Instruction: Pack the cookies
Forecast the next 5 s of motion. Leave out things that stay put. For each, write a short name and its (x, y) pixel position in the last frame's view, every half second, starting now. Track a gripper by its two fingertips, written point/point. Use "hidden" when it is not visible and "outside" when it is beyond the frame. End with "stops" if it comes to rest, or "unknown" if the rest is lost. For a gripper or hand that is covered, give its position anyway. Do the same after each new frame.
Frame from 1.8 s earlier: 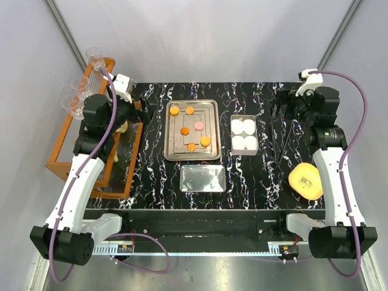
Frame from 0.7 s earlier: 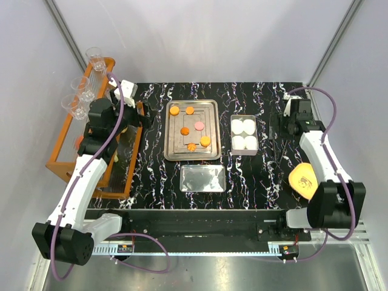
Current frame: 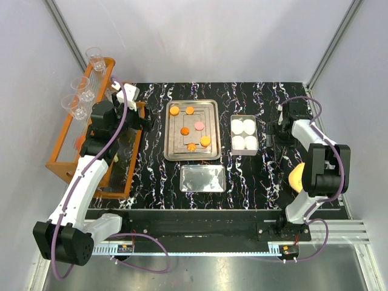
metal tongs: (280, 141) (280, 141) (279, 140) (277, 139) (277, 138) (276, 138) (277, 137) (279, 132) (282, 125) (282, 120) (263, 117)
robot's right gripper: (270, 148)/(288, 149) (268, 151)/(285, 153) (272, 149)/(283, 149) (276, 144)/(285, 142) (275, 146)/(285, 144) (273, 144)/(285, 142) (273, 142)/(284, 140) (276, 141)/(283, 140) (281, 131)/(289, 130) (283, 125)/(291, 124) (275, 119)/(283, 117)

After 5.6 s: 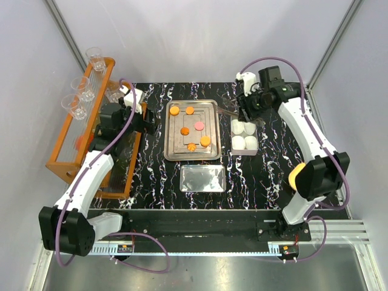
metal tongs: (241, 114) (226, 116) (218, 122) (216, 123) (216, 124) (216, 125) (215, 126) (215, 127) (215, 129) (216, 128) (218, 120)
pink round cookie: (199, 126) (199, 126) (199, 126) (199, 126) (199, 126) (199, 126) (199, 126) (200, 125) (201, 124) (201, 124) (202, 116)
robot's right gripper: (239, 120)/(246, 115) (227, 122)/(233, 117) (218, 128)/(224, 123) (218, 127)/(224, 122) (217, 130)/(223, 125) (218, 132)/(224, 126) (218, 133)/(224, 128) (219, 134)/(224, 130) (219, 134)/(223, 131) (220, 133)/(223, 130) (222, 126)/(225, 122)

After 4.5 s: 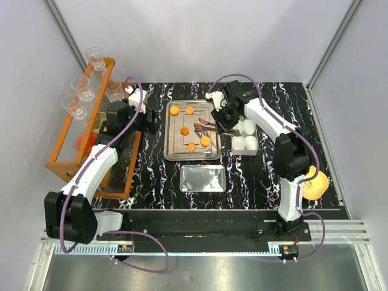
metal tongs: (216, 128) (218, 120) (233, 115) (257, 127) (267, 142) (268, 150) (268, 150) (268, 148) (264, 139) (253, 129) (237, 127)
pink round cookie: (201, 124) (202, 116) (216, 107) (240, 118) (251, 134) (252, 141) (252, 142) (251, 144) stops
robot's right gripper: (220, 133)/(223, 130) (222, 125)/(225, 122) (236, 119)/(240, 116) (259, 132)/(264, 129) (268, 149)/(272, 146) (269, 154)/(274, 152) (269, 153)/(274, 150) (267, 153)/(275, 149) (265, 146)/(272, 143) (257, 132)/(263, 129) (231, 127)/(236, 123)

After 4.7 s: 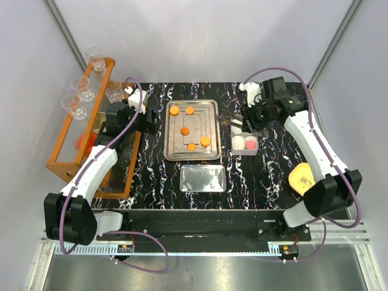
metal tongs: (242, 125) (231, 128) (222, 132) (222, 136) (222, 139) (222, 142) (223, 139) (229, 129) (249, 120) (265, 123) (264, 129)
orange round cookie: (205, 141) (205, 141) (205, 141) (205, 141) (205, 141) (205, 141) (205, 137) (212, 124) (233, 111) (250, 113) (250, 121)
robot's right gripper: (243, 130)/(249, 126) (222, 128)/(227, 124) (223, 138)/(228, 134) (225, 144)/(230, 140) (225, 146)/(230, 141) (224, 148)/(230, 143) (226, 147)/(229, 143) (229, 134)/(233, 131) (253, 122)/(258, 119) (267, 130)/(272, 128) (265, 133)/(270, 132)

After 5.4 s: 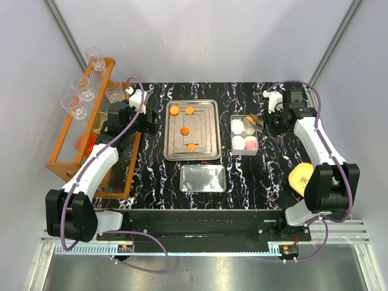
metal tongs: (264, 129) (264, 131) (264, 131) (262, 124) (242, 111) (213, 111) (197, 110) (194, 113) stops
robot's right gripper: (264, 134)/(270, 132) (265, 136)/(270, 134) (263, 137)/(271, 134) (263, 129)/(271, 126) (240, 118)/(247, 114) (211, 117)/(217, 112) (199, 116)/(205, 111) (196, 119)/(201, 115) stops

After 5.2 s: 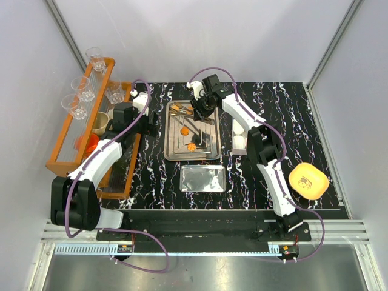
metal tongs: (192, 115) (194, 112) (204, 112) (229, 118) (253, 125) (256, 129) stops
orange round cookie: (175, 109) (176, 107) (187, 107) (212, 111) (237, 114) (240, 119) (240, 121) (239, 123) (239, 123) stops
robot's right gripper: (195, 120)/(199, 117) (196, 118)/(199, 115) (199, 115)/(203, 111) (228, 115)/(232, 112) (255, 130)/(260, 127) (258, 135)/(263, 132) (258, 137)/(262, 135) stops

